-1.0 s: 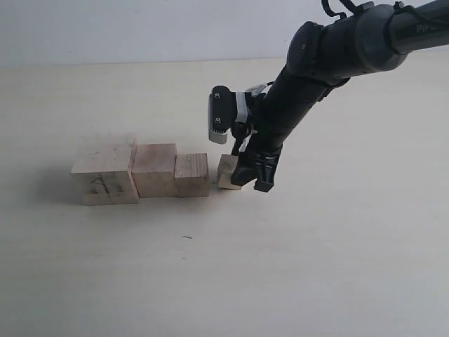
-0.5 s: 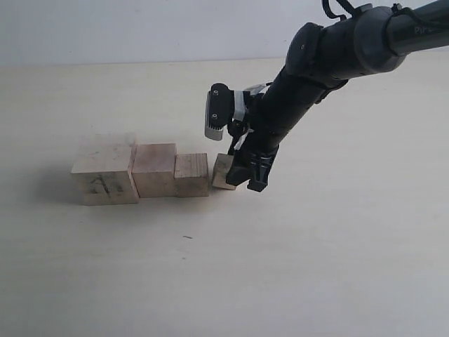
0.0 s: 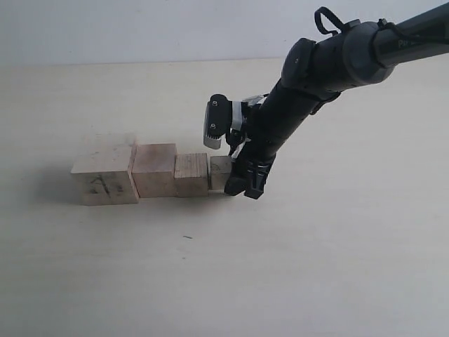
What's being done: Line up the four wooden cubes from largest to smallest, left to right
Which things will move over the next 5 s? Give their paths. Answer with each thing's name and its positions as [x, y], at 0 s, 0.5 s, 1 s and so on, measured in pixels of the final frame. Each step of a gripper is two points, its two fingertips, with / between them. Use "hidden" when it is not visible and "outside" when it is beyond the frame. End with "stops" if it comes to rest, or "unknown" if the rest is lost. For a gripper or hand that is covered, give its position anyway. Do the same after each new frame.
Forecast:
robot's right gripper: [229, 193]/[231, 166] [227, 183]/[230, 151] [242, 167]/[249, 137] [252, 161]/[252, 160] [244, 160]/[244, 160] [238, 165]/[238, 164] [245, 135]/[245, 135] [271, 130]/[272, 130] [298, 88]/[298, 88] [315, 54]/[316, 54] [442, 18]/[442, 18]

